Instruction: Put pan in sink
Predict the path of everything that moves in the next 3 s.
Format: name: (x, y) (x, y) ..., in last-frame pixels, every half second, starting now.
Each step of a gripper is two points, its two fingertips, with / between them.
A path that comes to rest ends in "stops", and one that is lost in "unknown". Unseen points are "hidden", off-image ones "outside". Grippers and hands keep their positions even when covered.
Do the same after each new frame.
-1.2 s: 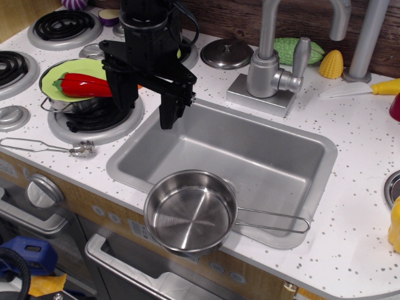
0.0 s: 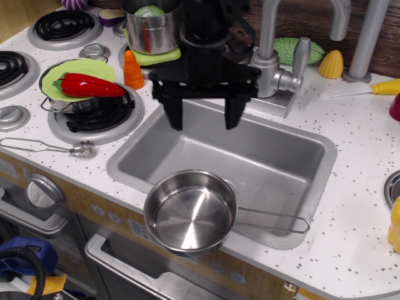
steel pan with wire handle: (195, 213) (195, 213) (195, 213) (195, 211) (195, 206) (193, 192) (193, 171)
black robot gripper: (177, 129)/(231, 128) (201, 159)/(252, 152) (222, 190)/(269, 179) (224, 197)/(260, 190) (227, 200)/(249, 196) (228, 190)/(236, 190) (226, 172)/(234, 173)

